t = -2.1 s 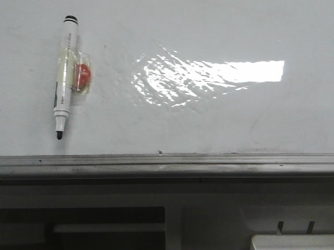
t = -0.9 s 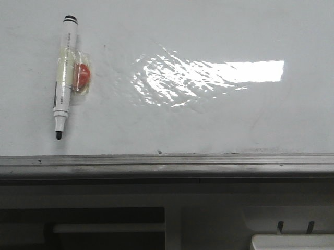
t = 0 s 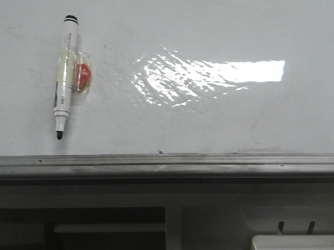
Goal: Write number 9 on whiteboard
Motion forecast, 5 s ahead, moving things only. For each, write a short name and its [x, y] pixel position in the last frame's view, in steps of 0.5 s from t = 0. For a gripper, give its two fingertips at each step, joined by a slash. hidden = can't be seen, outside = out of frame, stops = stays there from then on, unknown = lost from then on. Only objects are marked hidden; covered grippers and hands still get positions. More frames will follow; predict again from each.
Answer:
white marker with taped red magnet: [67, 77] [67, 77] [67, 77] [67, 77] [67, 77] [67, 77] [67, 77] [67, 77] [67, 77] [89, 84] [118, 93]
left gripper: outside outside outside outside outside outside [27, 66]/[18, 57] [69, 94]/[56, 86] [82, 101]/[64, 93] [95, 120]/[77, 107] [108, 141]/[91, 123]

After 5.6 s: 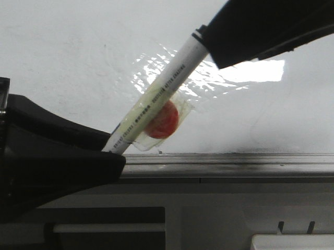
white marker with taped red magnet: [152, 105] [153, 103] [153, 102] [165, 67] [187, 13] [180, 0] [176, 19] [184, 50] [173, 56] [150, 45] [125, 36]
left gripper: [123, 167]/[109, 143] [125, 166]/[112, 139] [128, 165]/[115, 136] [98, 114]/[81, 87] [27, 30]/[18, 17] [1, 7]/[0, 0] [1, 6]/[0, 0] [1, 6]/[0, 0] [35, 23]/[28, 14] [91, 52]/[75, 38] [130, 73]/[106, 56]
right gripper: [211, 55]/[202, 32] [188, 59]/[194, 47] [164, 63]/[185, 62] [167, 33]/[192, 37] outside outside outside [185, 34]/[208, 40] [171, 26]/[195, 32] [149, 11]/[175, 20] [128, 0]/[160, 12]

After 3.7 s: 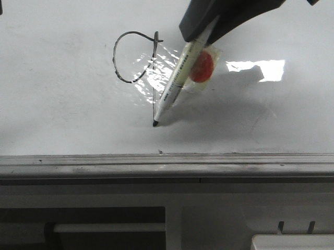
white marker with taped red magnet: [187, 63] [164, 51] [141, 40] [112, 35] [78, 46] [66, 72] stops
left gripper: [1, 6]/[0, 0] [57, 35]/[47, 24] [113, 64]/[93, 48] [118, 69]/[93, 54] [88, 70]/[63, 47] [80, 88]/[63, 50] [81, 89]/[64, 52] outside outside outside outside
right gripper: [185, 34]/[208, 40] [163, 20]/[187, 27] [140, 6]/[166, 15] [122, 0]/[162, 14] [109, 0]/[168, 19] [111, 0]/[171, 22] [111, 0]/[171, 23] outside outside outside outside

